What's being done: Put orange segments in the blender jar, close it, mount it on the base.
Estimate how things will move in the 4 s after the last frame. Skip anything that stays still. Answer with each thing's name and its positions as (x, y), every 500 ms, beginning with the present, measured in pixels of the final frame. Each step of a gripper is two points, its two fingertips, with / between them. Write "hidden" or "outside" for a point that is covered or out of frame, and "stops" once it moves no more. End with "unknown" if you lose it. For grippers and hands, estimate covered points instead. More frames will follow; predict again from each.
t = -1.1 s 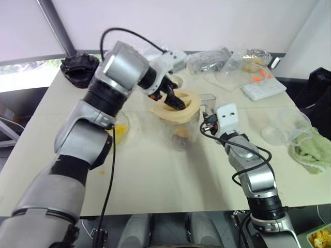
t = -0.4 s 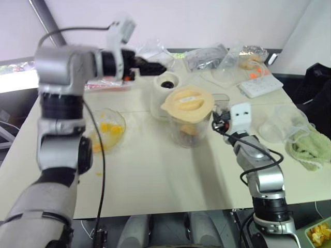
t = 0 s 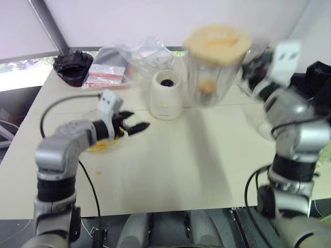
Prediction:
clear blender jar: (214, 71) (177, 33) (171, 48) (171, 50) (171, 53) (165, 53) (165, 54) (165, 53) (169, 53)
yellow blender lid: (217, 44) (180, 2) (171, 15) (171, 20) (170, 26) (162, 27) (162, 29) (162, 26) (167, 25)
right gripper: (243, 65)/(250, 61) (207, 25)/(214, 22) (198, 40)/(205, 37) (198, 42)/(205, 40) (197, 44)/(204, 42) (189, 44)/(197, 41) (188, 46)/(195, 42) (184, 70)/(198, 58) (198, 95)/(218, 85)

